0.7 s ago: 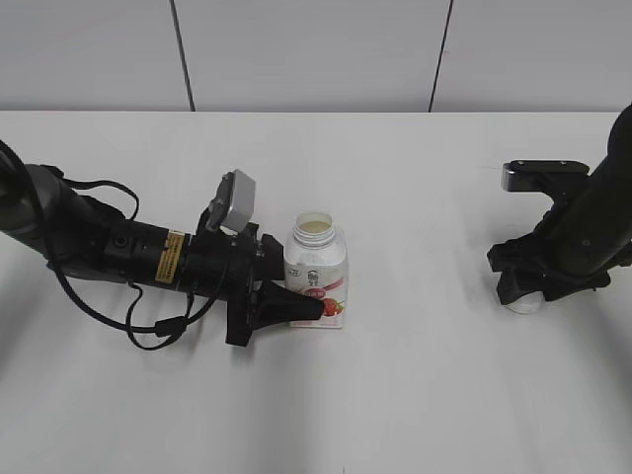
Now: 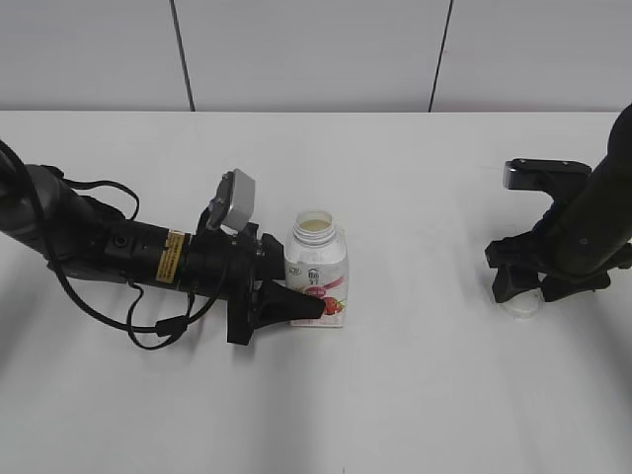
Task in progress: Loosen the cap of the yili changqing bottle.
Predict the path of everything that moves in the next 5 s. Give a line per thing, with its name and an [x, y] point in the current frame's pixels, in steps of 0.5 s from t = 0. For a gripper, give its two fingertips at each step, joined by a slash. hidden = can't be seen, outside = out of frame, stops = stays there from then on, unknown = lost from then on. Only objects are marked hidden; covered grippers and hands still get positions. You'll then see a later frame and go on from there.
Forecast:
robot's left gripper: [323, 281]/[325, 307] [323, 278]/[325, 309] [327, 261]/[327, 303] [330, 237]/[327, 283] [309, 184]/[316, 226] [293, 159]/[301, 199] [160, 71]/[199, 91] [35, 45]/[91, 58] [37, 111]/[95, 118] [41, 140]/[102, 142] [48, 159]/[110, 163]
robot's right gripper: [500, 298]/[542, 296] [500, 298]/[542, 296] [499, 298]/[542, 296] [498, 304]/[541, 303] [500, 308]/[543, 307] [506, 275]/[550, 274] [510, 256]/[555, 255] [518, 244]/[564, 242] [523, 221]/[569, 219] [535, 242]/[582, 239] [544, 209]/[595, 211]

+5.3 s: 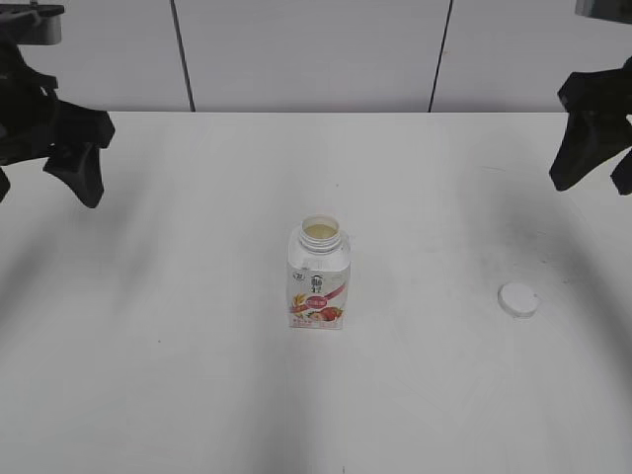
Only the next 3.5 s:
robot's left gripper: [18, 189]/[83, 194] outside outside outside stops
robot's right gripper: [563, 183]/[616, 185] outside outside outside stops

